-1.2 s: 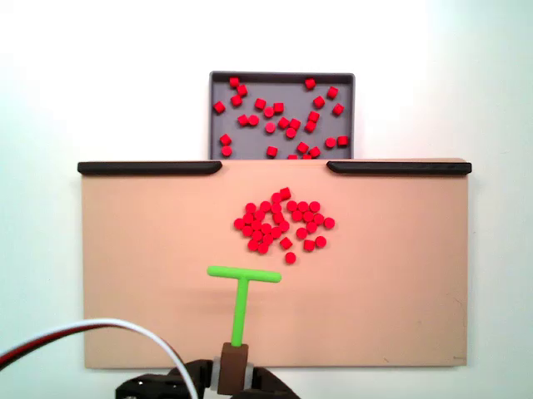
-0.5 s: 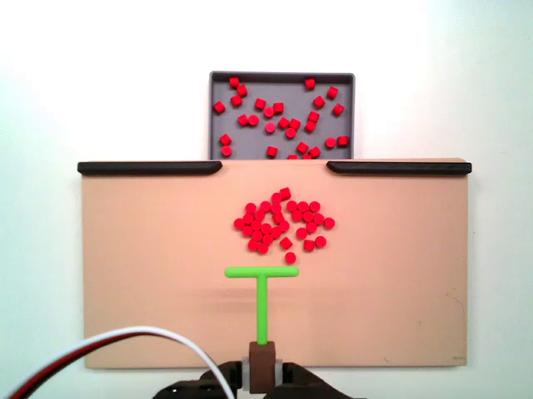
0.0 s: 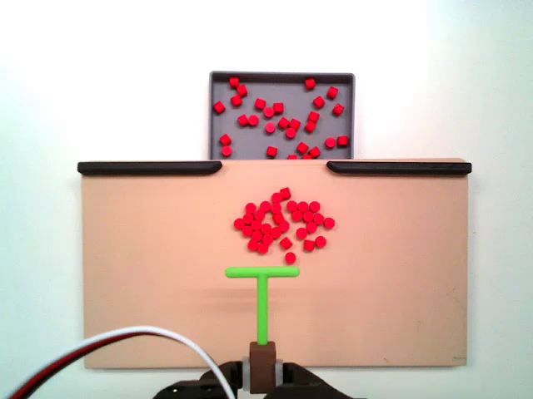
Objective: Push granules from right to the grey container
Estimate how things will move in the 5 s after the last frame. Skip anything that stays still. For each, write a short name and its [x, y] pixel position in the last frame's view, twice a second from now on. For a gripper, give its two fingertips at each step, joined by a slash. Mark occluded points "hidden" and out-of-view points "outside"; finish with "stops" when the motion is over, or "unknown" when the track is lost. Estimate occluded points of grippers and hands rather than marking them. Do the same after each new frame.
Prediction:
green T-shaped pusher with brown handle: [262, 324] [264, 324] [265, 325] [268, 325] [270, 326] [291, 329] [337, 337] [376, 330] [398, 293] [400, 260] [394, 251]
black robot gripper: [247, 359]/[279, 360] [247, 359]/[280, 360] [249, 360]/[282, 360] [253, 361]/[285, 361] [256, 363]/[288, 362] [284, 367]/[316, 361] [342, 375]/[370, 360] [394, 365]/[415, 342] [425, 321]/[437, 294] [428, 287]/[439, 260] [422, 276]/[432, 250]

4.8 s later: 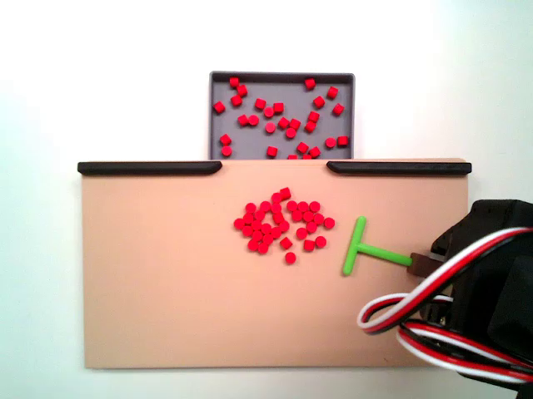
green T-shaped pusher with brown handle: [392, 256] [396, 243] [381, 244] [369, 241] [356, 238] [346, 234] [343, 236] [321, 298] [267, 328] [252, 330] [247, 330]
black robot gripper: [421, 283]/[431, 256] [423, 267]/[433, 242] [409, 268]/[419, 242] [395, 266]/[406, 241] [381, 265]/[392, 239] [368, 262]/[381, 236] [364, 266]/[379, 240] [326, 339]/[355, 321] [253, 367]/[288, 364] [232, 369]/[267, 371] [227, 368]/[261, 371]

